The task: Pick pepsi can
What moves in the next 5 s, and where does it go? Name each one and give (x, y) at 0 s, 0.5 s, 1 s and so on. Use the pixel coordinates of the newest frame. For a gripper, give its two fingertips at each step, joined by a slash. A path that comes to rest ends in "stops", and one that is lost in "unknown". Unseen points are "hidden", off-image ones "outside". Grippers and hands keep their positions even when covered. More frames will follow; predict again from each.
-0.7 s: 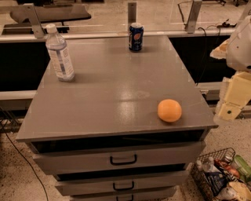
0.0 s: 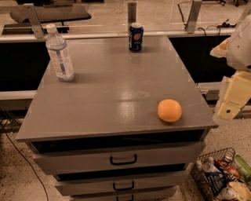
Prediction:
robot gripper: (218, 122)/(218, 106) (201, 104)/(204, 87) (184, 85)/(190, 68) (169, 71)/(176, 53) (156, 65)/(166, 48) (144, 59)/(155, 44) (136, 54)/(146, 39) (129, 50)/(138, 35) (126, 45)/(134, 32) (126, 39)/(132, 31) (127, 36)/(130, 30)

